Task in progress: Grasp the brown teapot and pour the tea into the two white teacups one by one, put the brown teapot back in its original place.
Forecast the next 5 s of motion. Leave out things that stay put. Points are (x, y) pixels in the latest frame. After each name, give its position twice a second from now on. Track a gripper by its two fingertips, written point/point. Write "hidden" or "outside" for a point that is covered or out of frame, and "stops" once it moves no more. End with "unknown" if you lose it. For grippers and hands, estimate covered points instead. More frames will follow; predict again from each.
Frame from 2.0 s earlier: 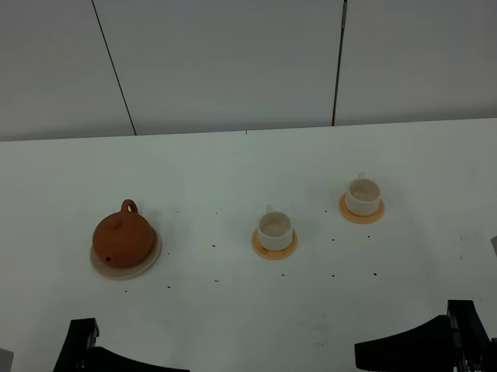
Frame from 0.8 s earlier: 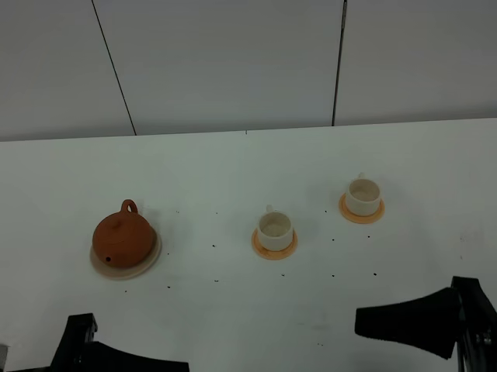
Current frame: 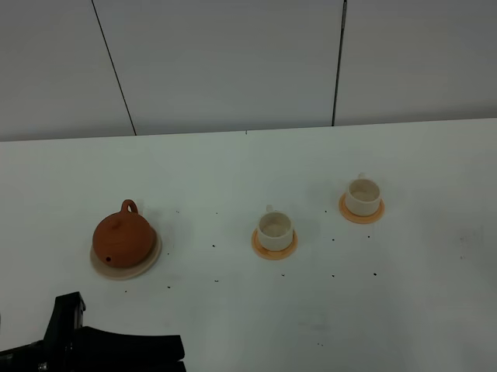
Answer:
left gripper: (182, 346)/(186, 370) (182, 345)/(186, 370) (178, 329)/(183, 353) (169, 297)/(177, 320) (154, 253)/(164, 271) (125, 189)/(135, 205) (98, 149)/(95, 174) (101, 143)/(85, 179) (113, 147)/(90, 187) (118, 152)/(91, 191) (122, 151)/(97, 189)

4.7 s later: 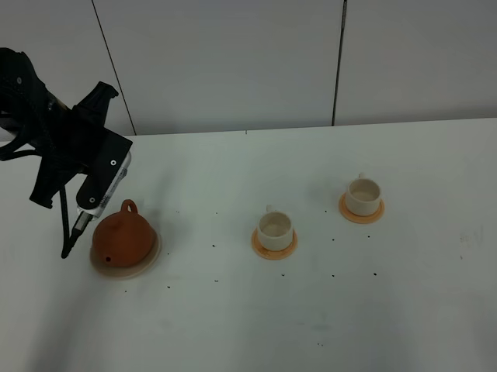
left gripper: (119, 153)/(92, 191) (125, 149)/(101, 187) (132, 145)/(110, 182) (112, 139)/(86, 173) (90, 141)/(59, 171) (98, 144)/(67, 175) (113, 149)/(83, 178) (128, 154)/(99, 181) (139, 157)/(121, 178) (146, 162)/(141, 176) (150, 178)/(150, 190)

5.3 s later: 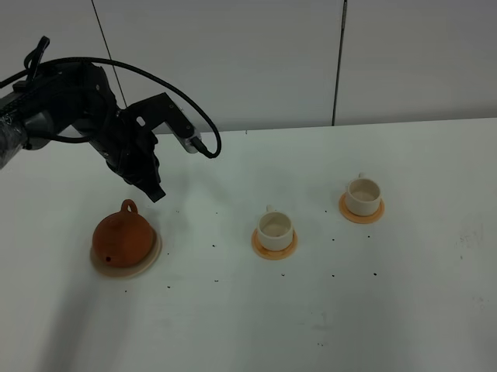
left gripper: (158, 188)/(159, 198) (147, 199)/(148, 208) (144, 206)/(147, 216) (143, 208)/(145, 216) (140, 209)/(143, 218) (140, 206)/(143, 215) (137, 206)/(141, 215) (133, 209)/(137, 218) (129, 207)/(132, 215) (122, 205)/(126, 213) (112, 205)/(115, 214)

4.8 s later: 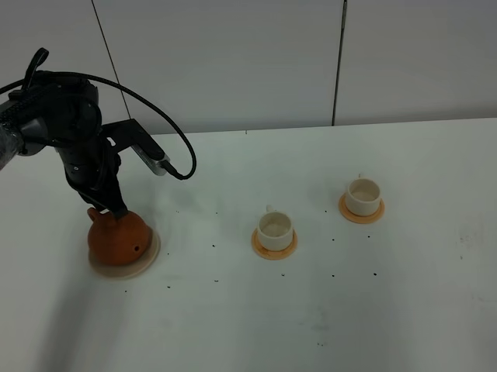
left gripper: (117, 207)/(121, 215) (104, 202)/(105, 212) (94, 193)/(73, 209) (97, 194)/(74, 211) (100, 194)/(74, 213) (104, 195)/(76, 215) (107, 196)/(80, 215) (108, 199)/(82, 216) (108, 203)/(84, 219) stops

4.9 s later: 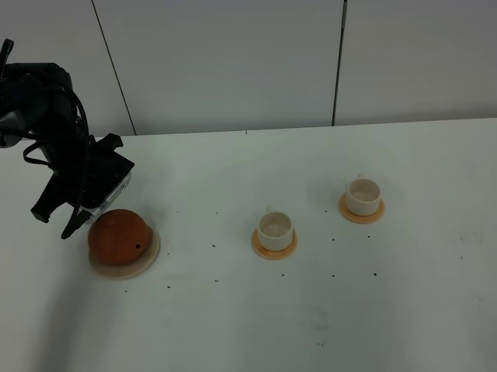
left gripper: (106, 205)/(83, 221) (105, 206)/(82, 221) (103, 207)/(81, 222) (99, 207)/(79, 221) (98, 208)/(81, 221) (97, 212)/(86, 221) (95, 214)/(90, 219) (95, 215)/(91, 219) stops

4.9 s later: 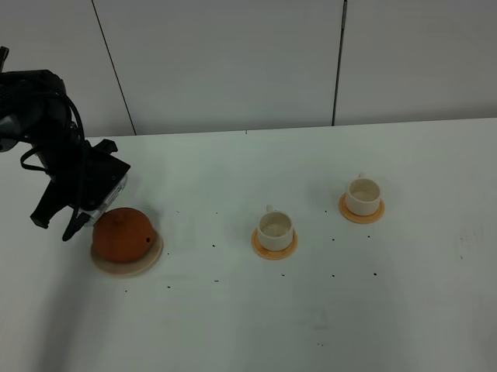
brown teapot: (123, 234) (129, 229) (135, 223) (142, 218) (152, 213) (169, 205) (189, 193) (216, 192) (244, 179) (264, 154) (272, 163)
left gripper: (96, 214)/(92, 218) (102, 209)/(98, 213) (108, 204)/(104, 207) (115, 200)/(110, 204) (124, 197)/(119, 202) (140, 191)/(136, 196) (158, 181)/(155, 187) (185, 179)/(182, 186) (213, 166)/(209, 173) (231, 143)/(227, 150) (240, 154)/(236, 160)

